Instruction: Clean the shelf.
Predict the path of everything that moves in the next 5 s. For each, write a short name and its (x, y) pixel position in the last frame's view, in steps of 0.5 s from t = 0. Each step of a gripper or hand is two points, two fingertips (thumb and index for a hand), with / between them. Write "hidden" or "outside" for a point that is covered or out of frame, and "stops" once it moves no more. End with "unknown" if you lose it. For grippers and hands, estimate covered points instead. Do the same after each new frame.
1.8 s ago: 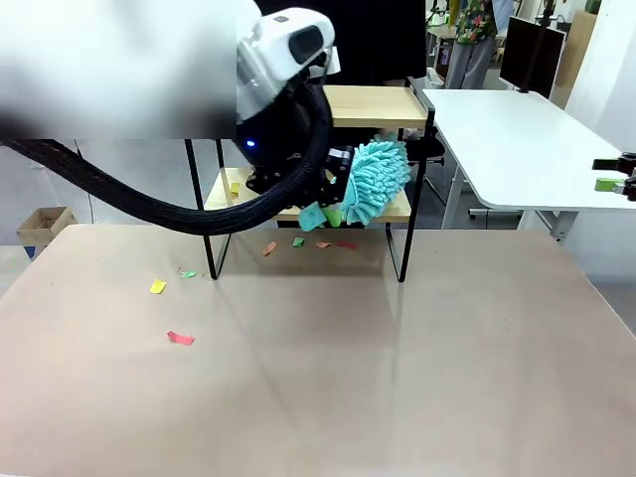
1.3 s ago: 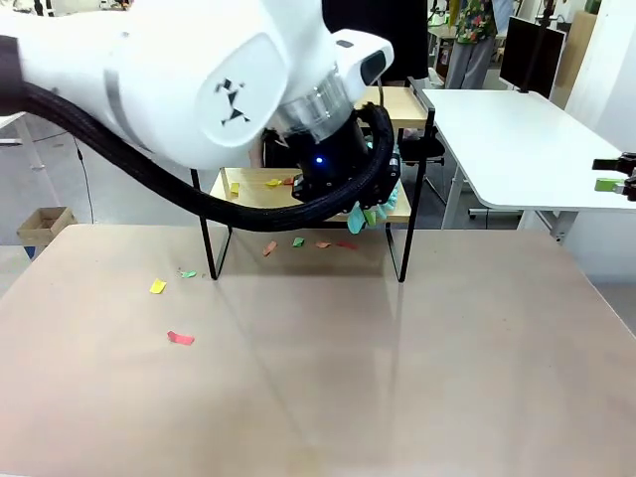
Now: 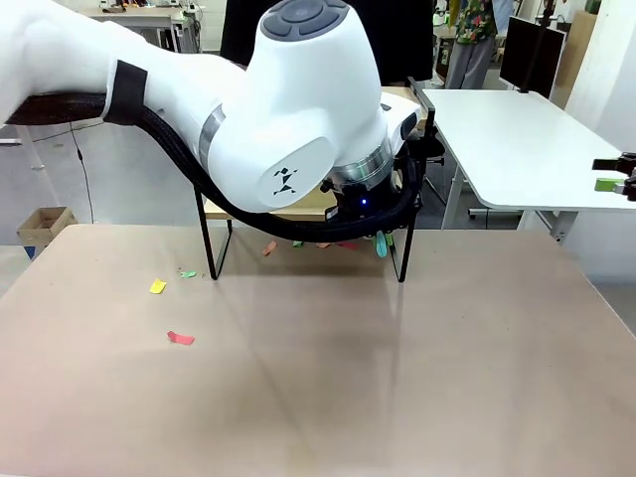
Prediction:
teal microfiber duster: (376, 194) (324, 190) (282, 186) (246, 182) (211, 178) (222, 189) (244, 204) (200, 244) (131, 287) (122, 292) (123, 292)
two-tier wooden shelf: (308, 171) (308, 171) (304, 171) (298, 171) (292, 171) stops
yellow paper scrap: hidden (235, 188) (220, 202) (195, 225) (170, 249) (165, 253) (165, 253) hidden (165, 253) stops
robot's left gripper: (390, 241)/(382, 243) (352, 240)/(344, 241) (248, 231)/(241, 231) (181, 212)/(173, 210) (193, 217)/(185, 216) (213, 211)/(207, 211) (174, 229)/(170, 230) (85, 236)/(84, 237) outside outside outside

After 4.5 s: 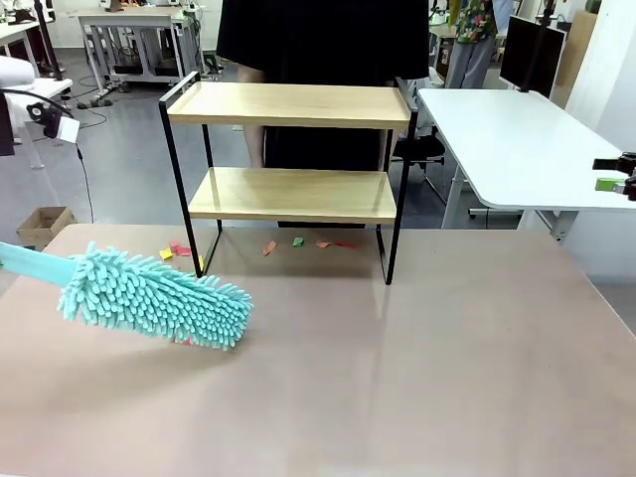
teal microfiber duster: (122, 292) (123, 292) (123, 292) (123, 292) (123, 292) (139, 288) (158, 282) (234, 260) (296, 262) (295, 262) (327, 261)
hand on the right: outside outside (303, 194)/(301, 211) (267, 208)/(269, 224) (261, 217)/(265, 234) (261, 219)/(266, 236) (262, 219)/(267, 236) outside outside outside outside
robot's left gripper: outside outside outside outside outside outside outside (127, 260)/(123, 260) (244, 278)/(237, 278) (248, 280)/(241, 280) (294, 282)/(286, 282)

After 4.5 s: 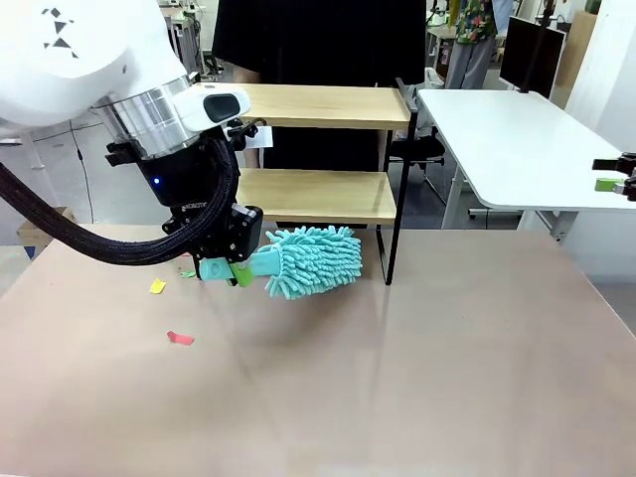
teal microfiber duster: (295, 262) (327, 261) (353, 261) (356, 263) (358, 253) (362, 254) (361, 256) (329, 258) (255, 252) (220, 247) (218, 245)
robot's left gripper: (248, 280)/(241, 280) (294, 282)/(286, 282) (338, 291)/(331, 292) (352, 299)/(344, 301) (362, 287)/(355, 288) (371, 298)/(365, 299) (378, 304)/(372, 305) (344, 306)/(338, 308) (266, 302)/(260, 303) (219, 279)/(212, 280) (216, 282)/(209, 283)

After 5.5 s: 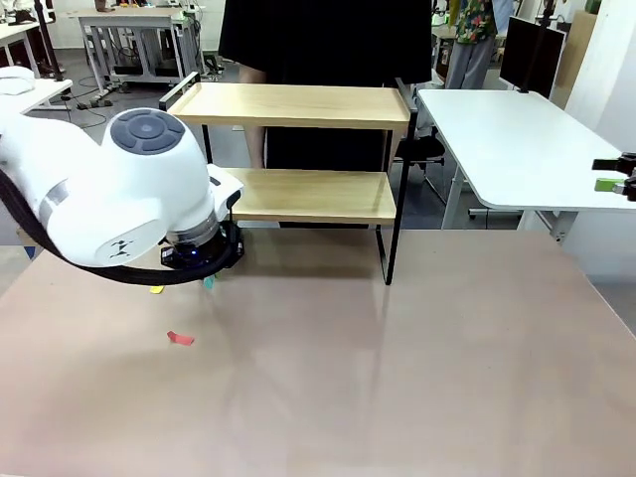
teal microfiber duster: (219, 241) (225, 243) (243, 244) (241, 248) (162, 263) (97, 284) (100, 287) (101, 288) (114, 287) (178, 281) (253, 268)
robot's left gripper: (218, 276)/(211, 277) (218, 273)/(211, 272) (208, 271)/(203, 269) (159, 268)/(156, 264) (61, 279)/(58, 274) outside outside outside outside (27, 291)/(28, 284) (114, 285)/(116, 279)
robot's right gripper: (593, 166)/(597, 183) (594, 166)/(597, 183) (594, 166)/(597, 183) (593, 166)/(597, 183) (594, 166)/(597, 183) (594, 166)/(597, 183) (594, 166)/(597, 183) (594, 166)/(597, 183) (593, 166)/(597, 183) (570, 138)/(589, 157) (513, 155)/(543, 173)

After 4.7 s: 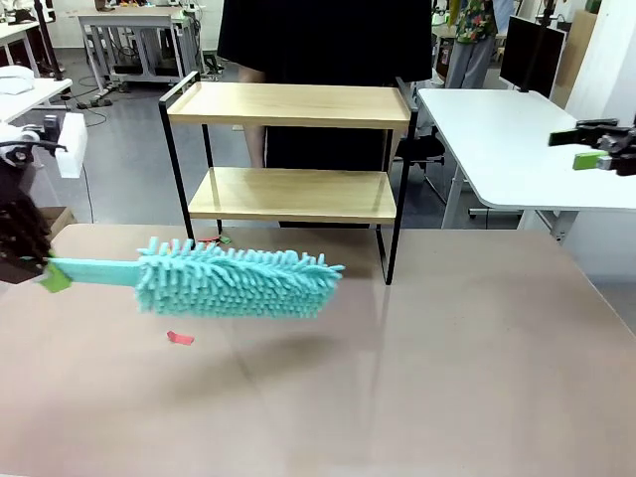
teal microfiber duster: (204, 279) (286, 260) (313, 245) (308, 253) stops
robot's left gripper: (58, 286)/(60, 279) (149, 275)/(151, 268) (179, 266)/(181, 260) (176, 270)/(178, 264) stops
robot's right gripper: (548, 142)/(573, 161) (495, 161)/(523, 178) (485, 167)/(511, 182) (482, 169)/(509, 185) (469, 214)/(493, 234) (453, 227)/(471, 252) (428, 224)/(445, 249) (399, 238)/(417, 263) (378, 245)/(392, 267) (376, 252)/(379, 258) (375, 252)/(378, 258)

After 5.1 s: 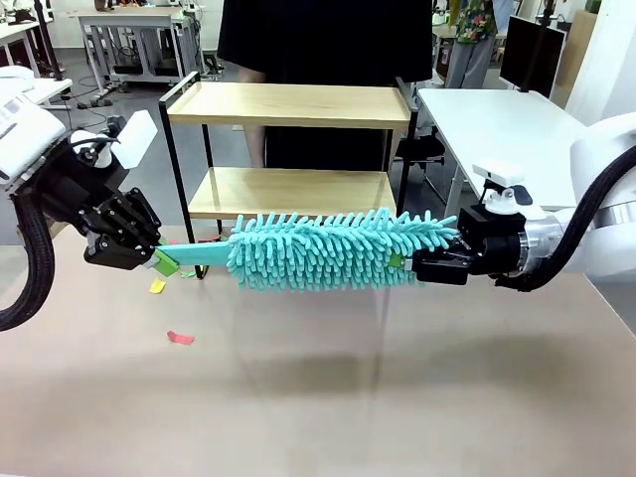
teal microfiber duster: (306, 251) (306, 252) (306, 253) (306, 252) (330, 173) (418, 48) (547, 24) (592, 52) (570, 121) (555, 149) (556, 149)
robot's left gripper: (173, 270)/(175, 263) (158, 283)/(176, 244) (121, 223)/(141, 193) (27, 170)/(61, 148) stops
robot's right gripper: (375, 252)/(378, 258) (375, 254)/(378, 259) (375, 254)/(378, 260) (375, 255)/(378, 260) (381, 220)/(384, 225) (497, 19)/(496, 23) (633, 3)/(627, 4) outside/(634, 73) (583, 150)/(577, 150) (572, 163)/(567, 163) (573, 163)/(567, 163)

